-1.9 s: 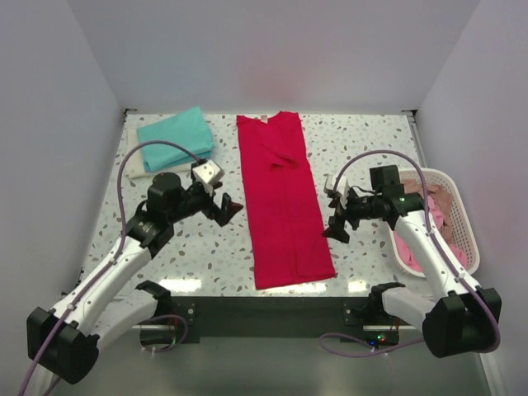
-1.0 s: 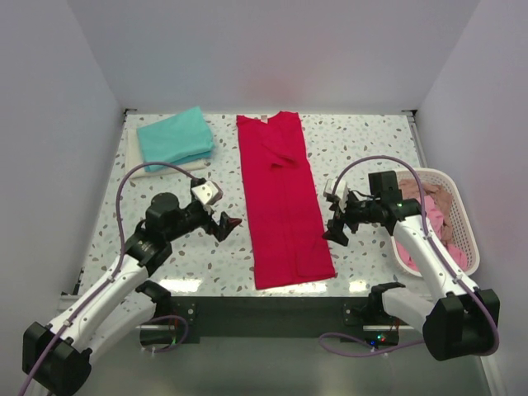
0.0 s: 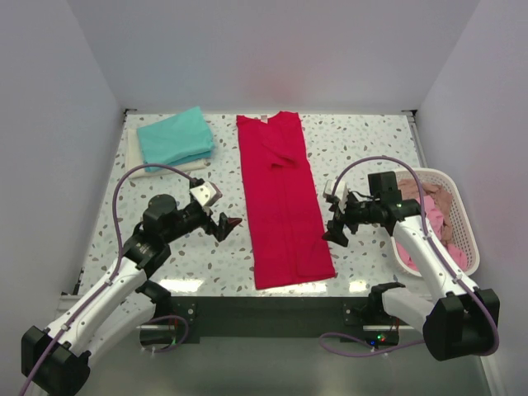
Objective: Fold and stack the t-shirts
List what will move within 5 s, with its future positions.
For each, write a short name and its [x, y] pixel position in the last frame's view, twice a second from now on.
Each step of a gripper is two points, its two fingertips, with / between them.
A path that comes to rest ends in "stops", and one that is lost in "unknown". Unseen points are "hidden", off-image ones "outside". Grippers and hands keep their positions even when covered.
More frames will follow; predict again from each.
robot's left gripper: [222, 195]/[241, 218] [222, 195]/[241, 218] [222, 195]/[241, 218] [222, 195]/[240, 218] [222, 194]/[240, 217] [223, 195]/[241, 218] [262, 241]/[265, 274] [265, 264]/[263, 289] [268, 267]/[265, 287] [266, 275]/[266, 278] [265, 253]/[265, 253]
robot's right gripper: [322, 237]/[328, 211] [322, 238]/[328, 212] [322, 238]/[328, 212] [322, 238]/[328, 212] [322, 238]/[328, 212] [322, 239]/[328, 212] [322, 271]/[313, 242] [329, 285]/[319, 264] [326, 280]/[317, 263] [321, 272]/[320, 270] [317, 258]/[317, 258]

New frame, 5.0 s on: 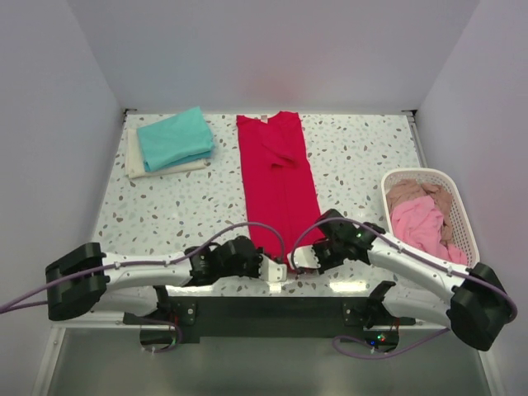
red t-shirt: [281, 194] [277, 173] [276, 167] [276, 166] [276, 166] [276, 166] [278, 169] [280, 209] [280, 203] [279, 193] [276, 189]
robot's left gripper: [265, 257]/[265, 257] [256, 197]/[256, 197] [251, 170]/[251, 170] [238, 141]/[251, 159] [255, 193]/[257, 217] [255, 204]/[255, 223] [254, 212]/[254, 212] [270, 262]/[270, 262] [258, 222]/[258, 222] [248, 183]/[248, 183] [241, 173]/[241, 173]
robot's right gripper: [318, 261]/[318, 261] [311, 199]/[311, 199] [301, 164]/[301, 164] [304, 153]/[313, 141] [303, 219]/[303, 198] [302, 215]/[303, 197] [302, 208]/[302, 208] [324, 251]/[324, 251] [313, 208]/[313, 208] [297, 164]/[297, 164] [286, 156]/[286, 156]

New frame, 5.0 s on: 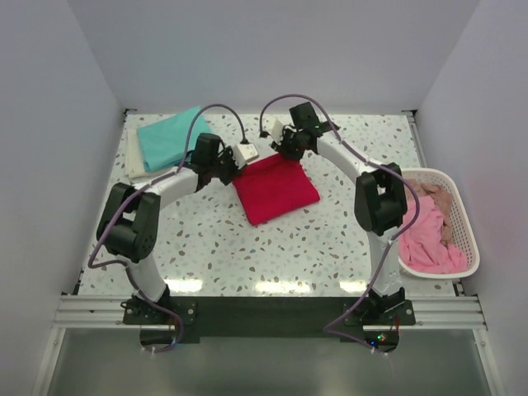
red t-shirt: [276, 189] [275, 187] [275, 187] [275, 187] [268, 186] [210, 170] [203, 152] [199, 137] [195, 126] [183, 125] [174, 137]
robot's left gripper: [239, 168]/[241, 173] [219, 156]/[241, 163] [225, 186]/[245, 184] [235, 176]/[245, 174] [231, 169]/[231, 169] [201, 142]/[201, 142] [195, 116]/[195, 117] [189, 103]/[189, 103] [181, 91]/[182, 91] [155, 91]/[155, 91] [120, 110]/[147, 105]
robot's right gripper: [285, 157]/[287, 154] [290, 150]/[297, 144] [293, 190]/[293, 190] [296, 194]/[296, 194] [297, 190]/[301, 188] [300, 174]/[306, 168] [299, 182]/[305, 176] [299, 183]/[305, 176] stops

